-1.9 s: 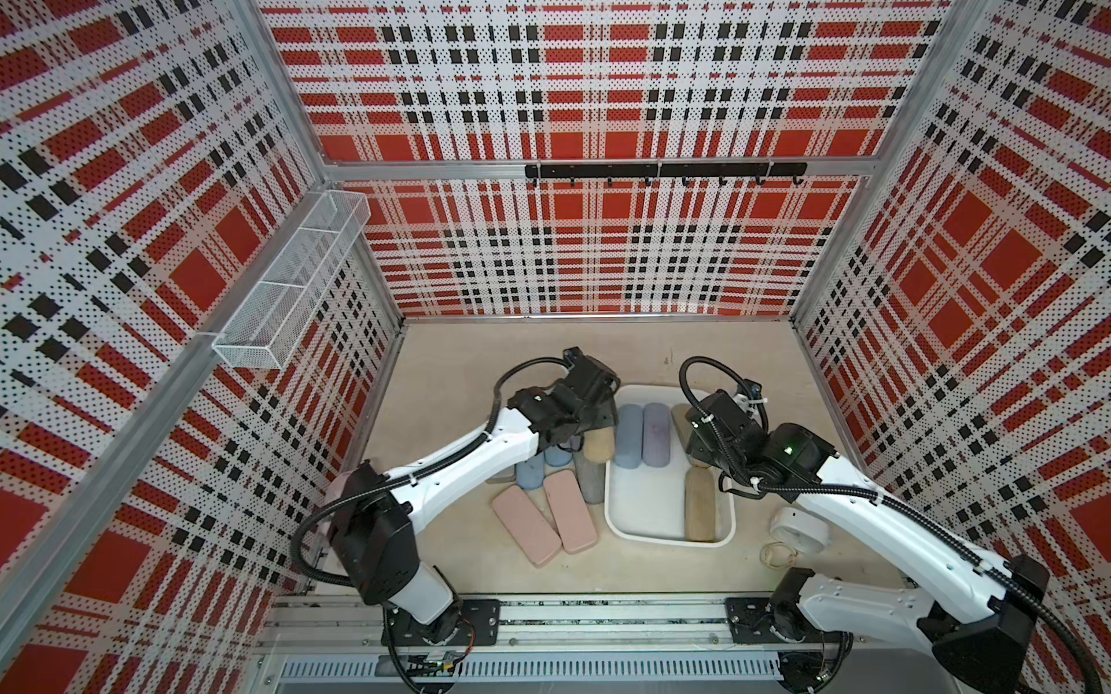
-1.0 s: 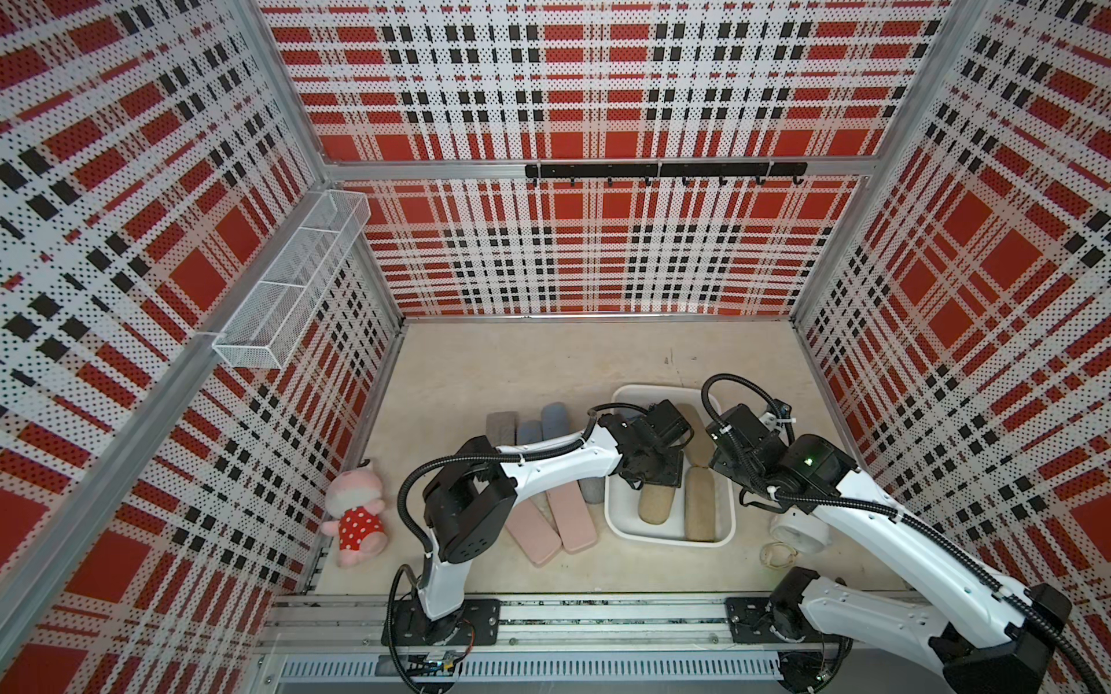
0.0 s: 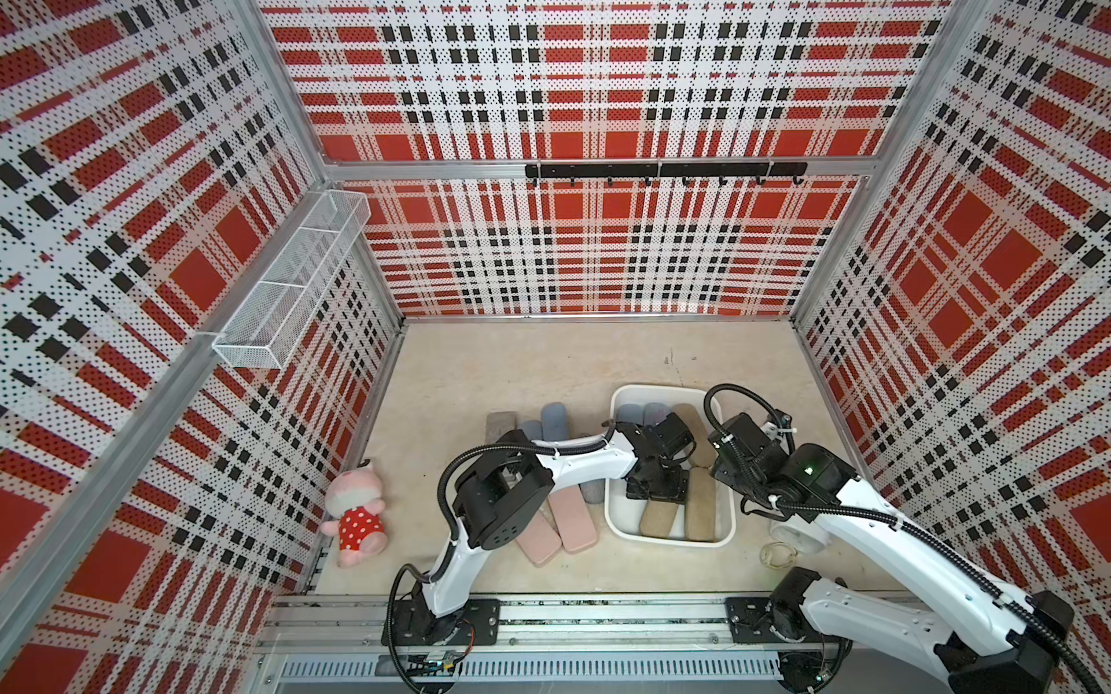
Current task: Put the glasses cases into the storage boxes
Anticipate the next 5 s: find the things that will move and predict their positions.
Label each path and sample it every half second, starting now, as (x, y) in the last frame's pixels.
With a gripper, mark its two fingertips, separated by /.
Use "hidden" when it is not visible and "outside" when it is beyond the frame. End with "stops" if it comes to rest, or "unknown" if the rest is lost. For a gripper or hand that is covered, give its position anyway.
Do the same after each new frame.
robot's left gripper: (651, 498)/(686, 502) (643, 513)/(678, 517) (656, 520)/(694, 526) (645, 501)/(684, 506) (582, 427)/(620, 418) (485, 430)/(512, 404) (468, 444)/(501, 422) (464, 446)/(498, 424) stops
robot's right gripper: (722, 461)/(750, 479) (721, 461)/(750, 479) (719, 457)/(749, 475) (706, 450)/(737, 466) (636, 427)/(667, 434) (564, 430)/(591, 430) (543, 426)/(568, 423) (542, 431)/(567, 427) stops

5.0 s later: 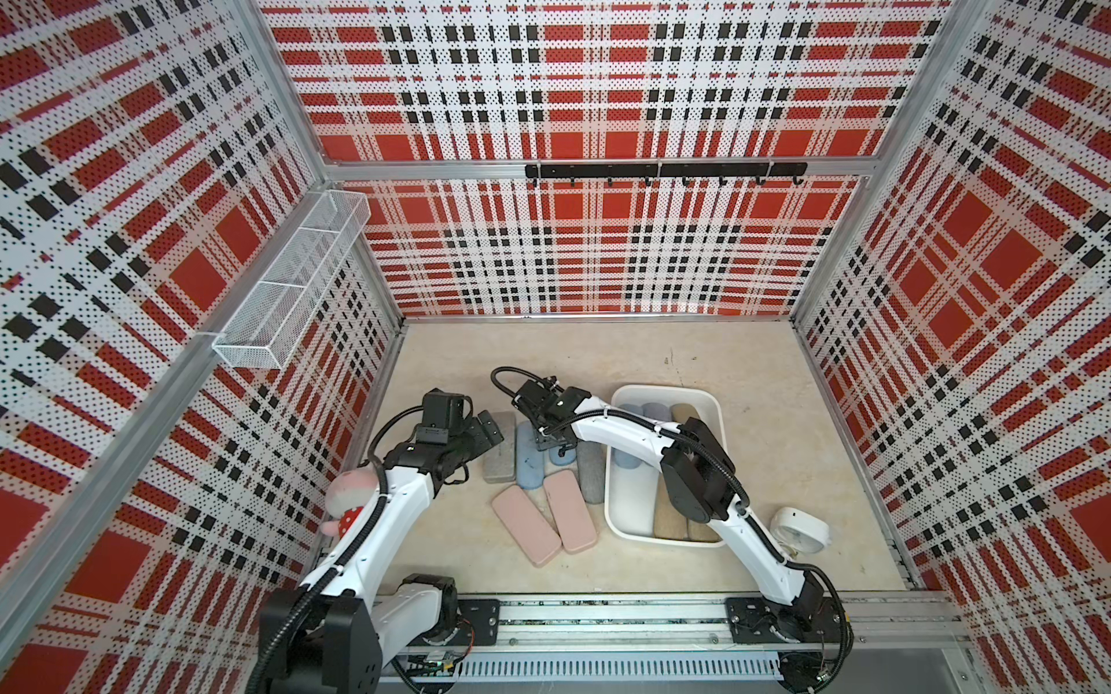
blue glasses case: (559, 434) (561, 434) (561, 432) (574, 422) (614, 465) (641, 500) (639, 500) stops
robot's left gripper: (460, 450)/(496, 427) (463, 450)/(499, 428) (463, 450)/(499, 428) (478, 447)/(515, 428) (511, 441)/(550, 429) (523, 446)/(562, 436) (524, 446)/(562, 436) (524, 448)/(562, 437) (530, 453)/(569, 444) (526, 443)/(562, 432) (515, 446)/(552, 437)
robot's right gripper: (545, 437)/(574, 431) (546, 439)/(572, 434) (545, 437)/(569, 432) (548, 412)/(576, 410) (615, 460)/(643, 466) (626, 495)/(653, 504) (625, 496)/(651, 505) (617, 490)/(649, 497) (610, 469)/(648, 474) (629, 464)/(665, 472) (631, 463)/(668, 471)

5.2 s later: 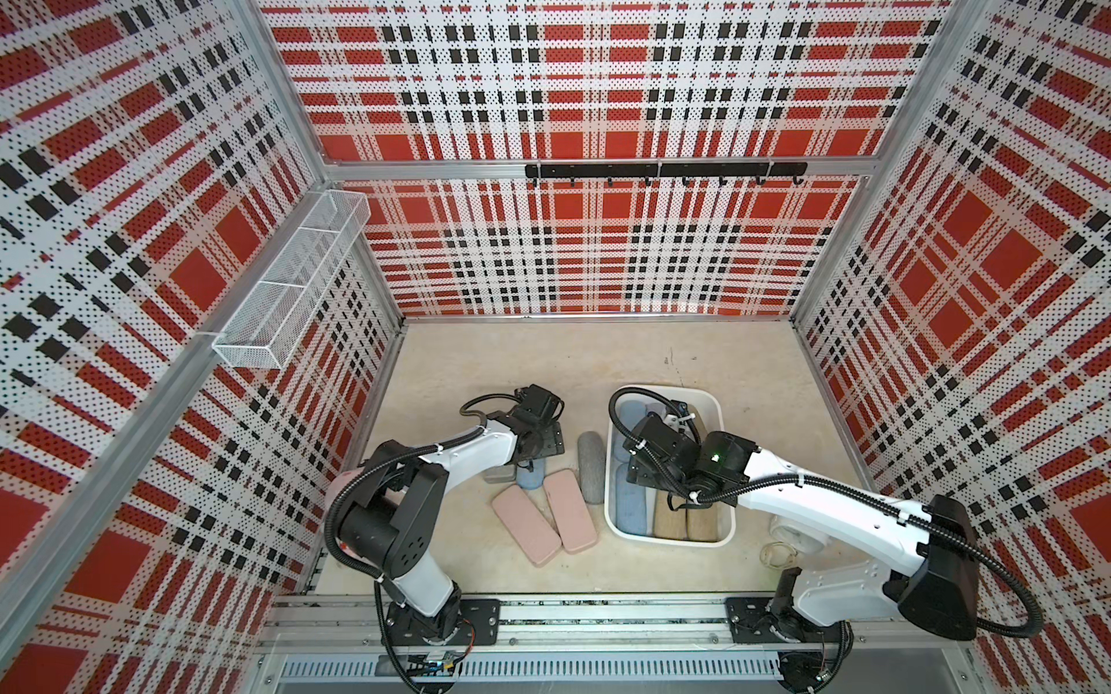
blue glasses case: (530, 455) (530, 455) (531, 455) (533, 454) (557, 433) (613, 413) (644, 425) stops
robot's left gripper: (519, 450)/(555, 442) (524, 454)/(558, 449) (520, 451)/(548, 447) (519, 450)/(546, 445) (527, 433)/(554, 428) (624, 384)/(653, 383) (635, 417)/(662, 418) (627, 412)/(653, 412) (623, 414)/(653, 414) (624, 407)/(655, 407) (584, 376)/(619, 371)
robot's right gripper: (633, 464)/(669, 472) (636, 464)/(672, 473) (637, 464)/(672, 473) (640, 462)/(675, 471) (644, 456)/(679, 465) (687, 446)/(721, 462) (706, 462)/(740, 479) (708, 465)/(742, 482) (710, 465)/(744, 483) (710, 460)/(744, 478) (661, 449)/(696, 459)

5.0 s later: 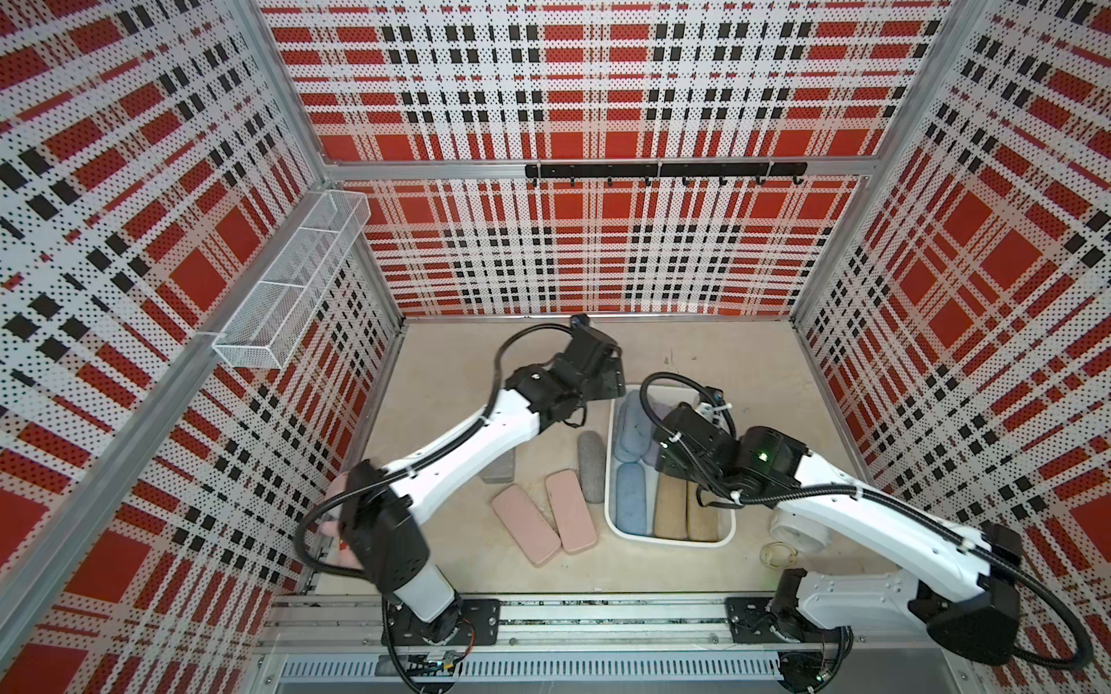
robot's left gripper: (584, 376)/(619, 371) (469, 396)/(502, 379) (458, 414)/(492, 395) (465, 453)/(503, 434) (466, 451)/(503, 433) (461, 444)/(497, 426) (460, 444)/(497, 426) (460, 443)/(496, 424) (464, 443)/(499, 425) stops
robot's right gripper: (661, 449)/(696, 459) (566, 453)/(600, 451) (546, 444)/(578, 441) (555, 443)/(590, 441) (558, 440)/(591, 440) (555, 448)/(585, 448) (532, 441)/(563, 440) (564, 442)/(594, 441) (552, 447)/(581, 446) (564, 453)/(594, 447) (564, 456)/(591, 450)

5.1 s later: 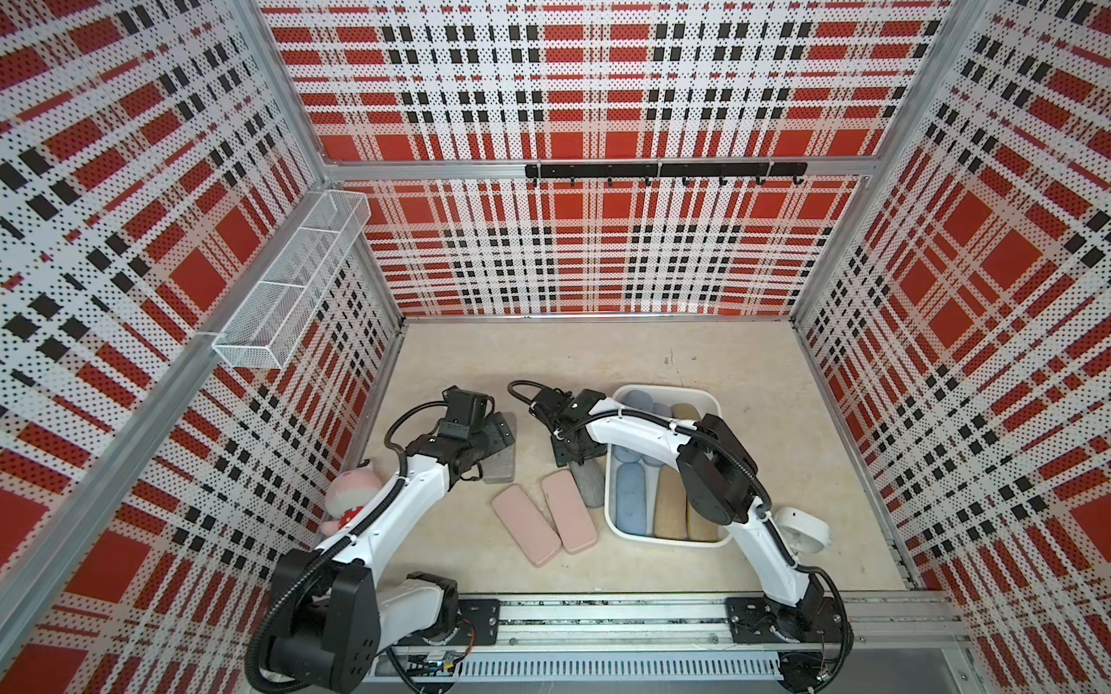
gray oval glasses case: (585, 474) (578, 462) (571, 451) (574, 447) (580, 435) (650, 431) (671, 429) (662, 425) stops
robot's right gripper: (565, 457)/(590, 451) (550, 432)/(577, 428) (554, 448)/(583, 443) (558, 457)/(582, 454) (565, 433)/(590, 432) (650, 426)/(677, 429) (658, 427)/(683, 430) (645, 423)/(669, 426) stops

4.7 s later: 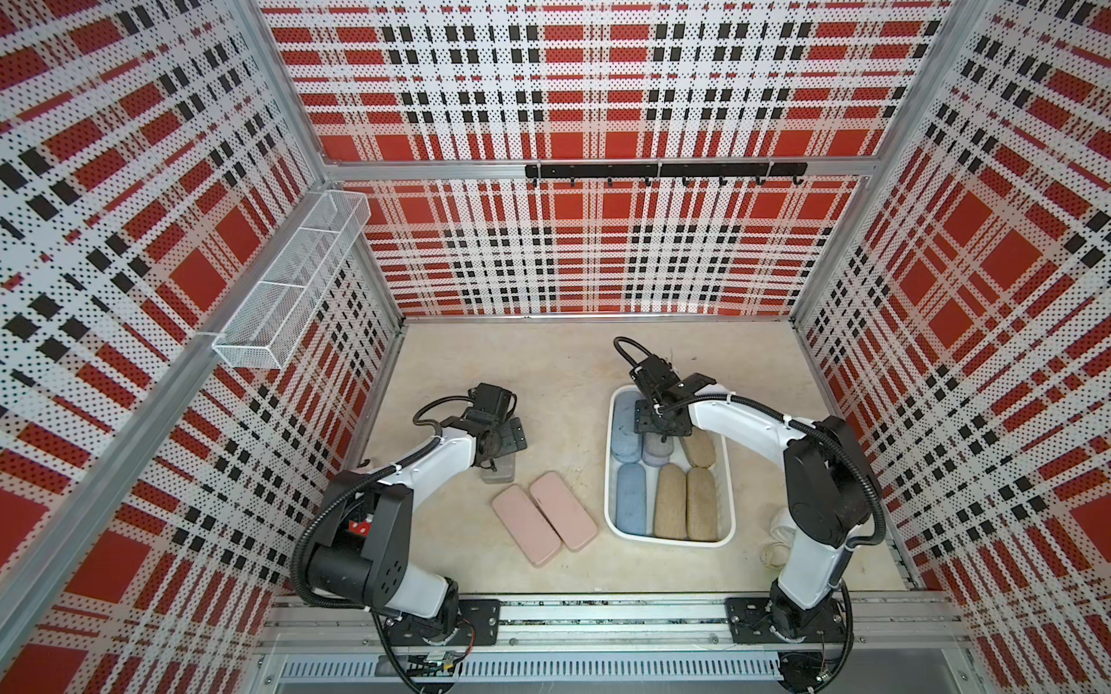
gray rectangular glasses case: (500, 448) (500, 448) (500, 448) (504, 447) (537, 432) (611, 396) (708, 427) stops
robot's left gripper: (475, 451)/(516, 438) (478, 447)/(518, 436) (483, 447)/(518, 436) (489, 446)/(516, 436) (501, 434)/(529, 425) (599, 380)/(632, 376) (700, 410)/(733, 412) (689, 411)/(721, 411) (681, 418)/(712, 416) (681, 416)/(717, 413) (670, 400)/(709, 397)
robot's right gripper: (639, 423)/(669, 426) (638, 420)/(668, 423) (640, 409)/(672, 413) (666, 421)/(699, 428) (688, 420)/(722, 432) (734, 432)/(767, 452) (757, 448)/(790, 471) (758, 458)/(791, 480) (757, 458)/(790, 481) (756, 459)/(789, 481) (736, 460)/(768, 479)

